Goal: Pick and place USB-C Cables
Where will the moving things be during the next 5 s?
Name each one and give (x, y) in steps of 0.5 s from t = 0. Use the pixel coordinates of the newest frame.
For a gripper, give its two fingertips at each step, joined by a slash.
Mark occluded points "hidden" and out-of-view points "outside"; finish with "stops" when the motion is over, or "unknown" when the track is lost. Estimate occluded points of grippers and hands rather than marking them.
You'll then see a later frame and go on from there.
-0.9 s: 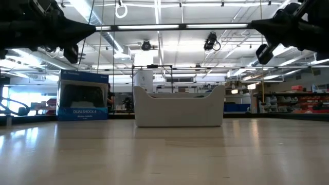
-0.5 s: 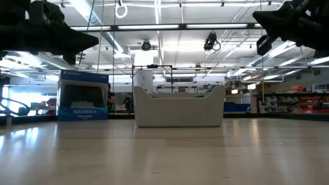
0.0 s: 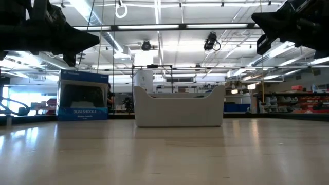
robot's left gripper: (99, 40)/(99, 38) (96, 36)/(94, 34) (100, 45)/(99, 42) (100, 45)/(99, 42) (100, 46)/(98, 43) (97, 45)/(96, 42) (93, 38)/(92, 35) (91, 36)/(89, 33) (90, 44)/(89, 41) stops
robot's right gripper: (252, 17)/(251, 17) (252, 24)/(251, 24) (252, 24)/(251, 24) (251, 24)/(251, 25) (251, 24)/(250, 25) (251, 24)/(250, 24) (260, 6)/(259, 7) (264, 6)/(263, 7) (262, 38)/(261, 39) (264, 35)/(263, 36) (262, 38)/(262, 38)

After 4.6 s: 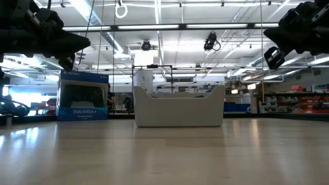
robot's right gripper: (265, 33)/(264, 34) (260, 41)/(260, 41) stops

